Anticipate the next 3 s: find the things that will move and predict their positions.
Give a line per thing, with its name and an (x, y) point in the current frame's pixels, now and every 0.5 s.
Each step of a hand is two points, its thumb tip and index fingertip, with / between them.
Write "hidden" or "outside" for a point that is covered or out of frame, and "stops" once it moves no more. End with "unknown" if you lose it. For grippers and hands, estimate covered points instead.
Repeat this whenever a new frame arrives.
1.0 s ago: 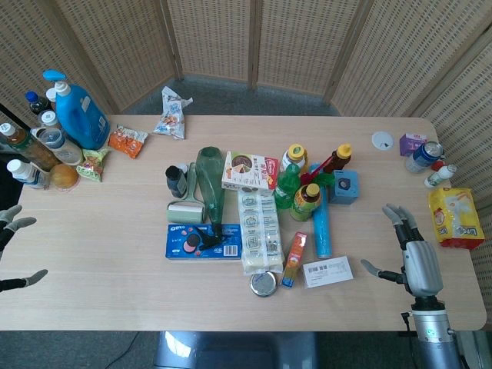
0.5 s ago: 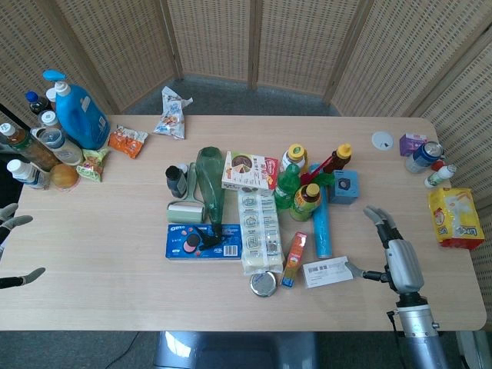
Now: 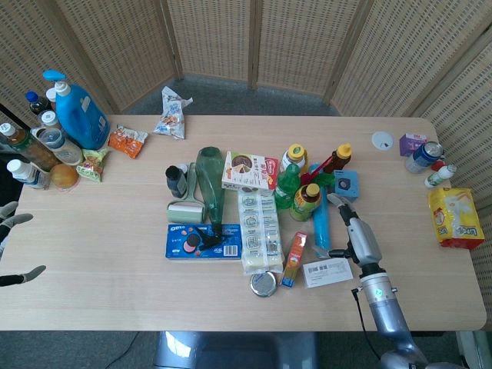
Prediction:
tea bottle with green label and yellow cap: (305, 203) (304, 201) (304, 200) (305, 199) (305, 200) (308, 199) (323, 191)
right robot hand: (312, 246)/(327, 197) (303, 244)/(321, 192) (301, 232)/(321, 186) (301, 217)/(323, 175) (299, 210)/(321, 175) (301, 206)/(319, 179) (317, 201)/(333, 175)

